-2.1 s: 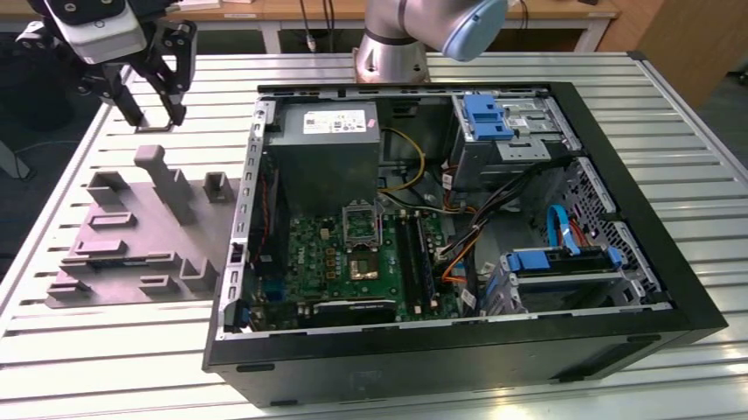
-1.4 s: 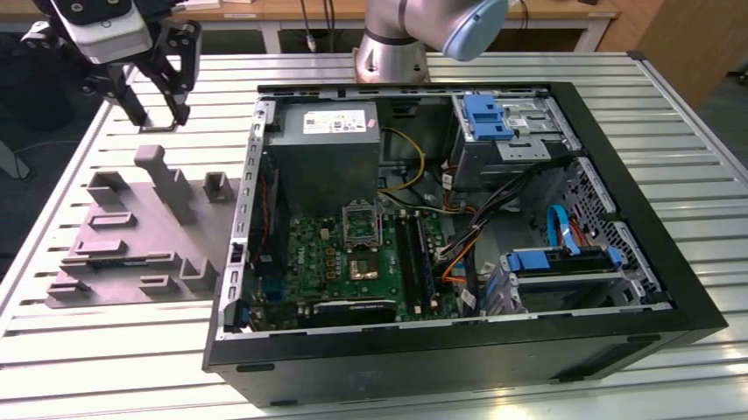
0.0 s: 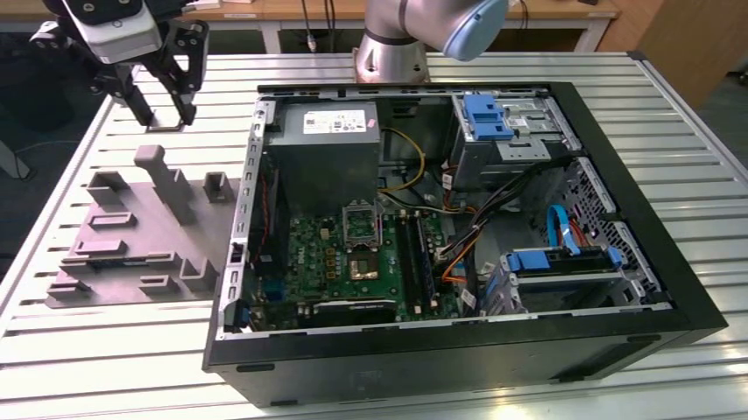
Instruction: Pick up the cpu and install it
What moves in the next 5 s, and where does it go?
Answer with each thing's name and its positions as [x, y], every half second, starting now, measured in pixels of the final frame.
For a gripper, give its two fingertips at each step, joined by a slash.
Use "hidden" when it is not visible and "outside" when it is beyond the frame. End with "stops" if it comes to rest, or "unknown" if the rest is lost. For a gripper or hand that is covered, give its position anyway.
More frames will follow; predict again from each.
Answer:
square silver CPU chip: [166, 120] [167, 120] [168, 120] [169, 120] [171, 120] [172, 120] [175, 120] [178, 120] [181, 120] stops
gripper: [188, 128]/[150, 130] [188, 128]/[151, 130] [190, 127]/[153, 130] [191, 127]/[154, 130] [193, 127]/[156, 130] [193, 127]/[156, 130] [196, 127]/[159, 129] [200, 127]/[163, 129] [203, 127]/[166, 129] stops

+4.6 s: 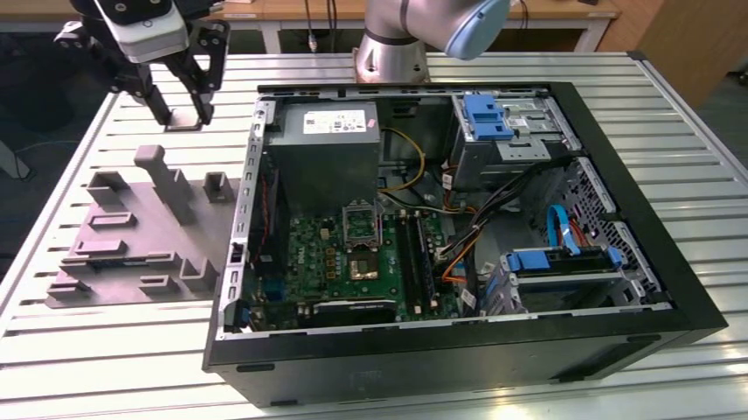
square silver CPU chip: [183, 120] [185, 120] [188, 120] [191, 120] [194, 120] [197, 120] [199, 120] [201, 120] [203, 120] stops
gripper: [206, 127]/[169, 129] [207, 126]/[170, 129] [209, 126]/[172, 129] [213, 126]/[176, 128] [217, 126]/[180, 128] [219, 126]/[182, 128] [222, 125]/[185, 128] [223, 125]/[187, 128] [225, 125]/[188, 128] stops

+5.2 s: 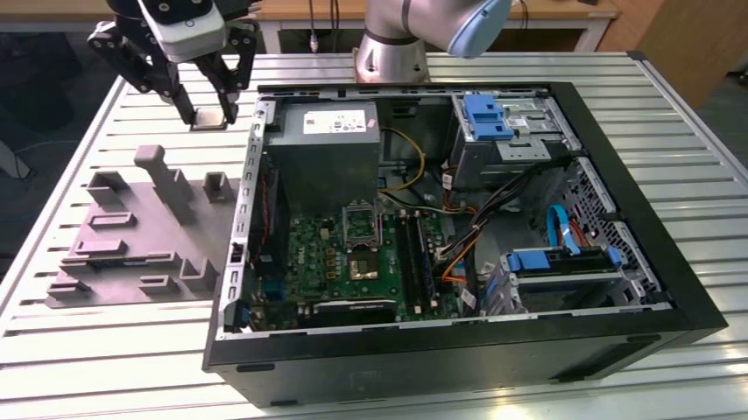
square silver CPU chip: [209, 120] [209, 120] [211, 122] [214, 124] [222, 124] [231, 124] [236, 123] [238, 123] [241, 123] [244, 123] [248, 123]
gripper: [231, 125]/[194, 127] [231, 125]/[194, 127] [230, 128]/[193, 130] [235, 130]/[198, 132] [245, 130]/[208, 132] [253, 129]/[216, 132] [260, 129]/[223, 131] [262, 129]/[226, 131] [263, 128]/[226, 131] [266, 128]/[229, 131] [270, 128]/[233, 130]

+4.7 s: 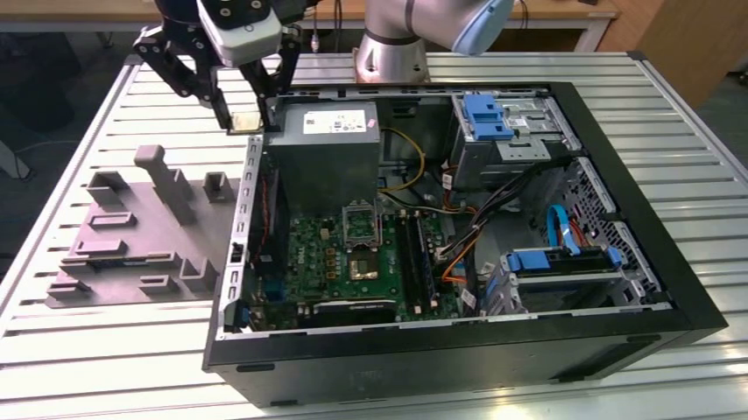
square silver CPU chip: [245, 123] [250, 123] [254, 123] [258, 123] [261, 123] [263, 123] [265, 123] [271, 124] [279, 125] [288, 126] [294, 126]
gripper: [267, 128]/[230, 131] [271, 128]/[234, 130] [275, 128]/[238, 130] [279, 127]/[243, 130] [284, 127]/[247, 130] [285, 127]/[248, 130] [285, 128]/[248, 130] [288, 131]/[251, 134] [300, 131]/[263, 134] [309, 131]/[272, 133] [316, 130]/[280, 133]

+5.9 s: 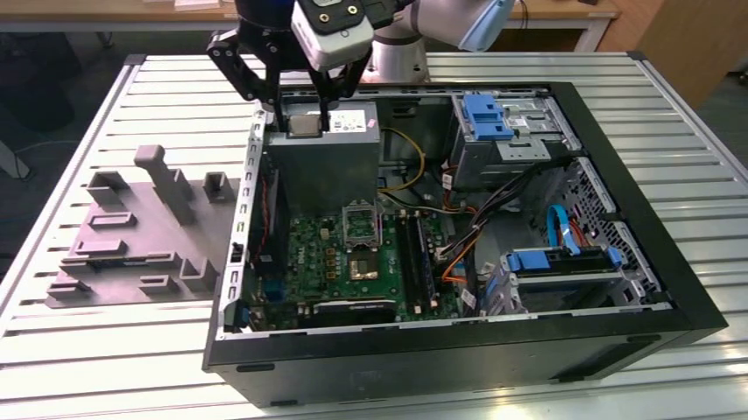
square silver CPU chip: [305, 126] [307, 126] [309, 125] [312, 125] [319, 125] [325, 126] [330, 129] [335, 131] [340, 132] [345, 134] [349, 135]
gripper: [325, 130]/[289, 132] [325, 130]/[289, 132] [326, 130]/[289, 132] [331, 129]/[294, 132] [338, 129]/[302, 131] [345, 128]/[309, 131] [351, 130]/[315, 132] [354, 138]/[317, 140] [365, 138]/[328, 141] stops

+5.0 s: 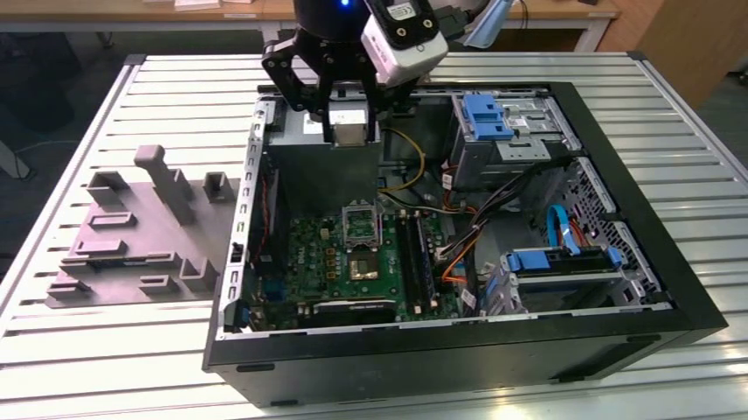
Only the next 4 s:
square silver CPU chip: [349, 135] [350, 140] [351, 144] [352, 149] [353, 153] [353, 156] [353, 156] stops
gripper: [371, 138]/[334, 141] [371, 138]/[334, 141] [371, 144]/[334, 147] [373, 152]/[336, 154] [373, 157]/[337, 160] [373, 159]/[338, 162] stops

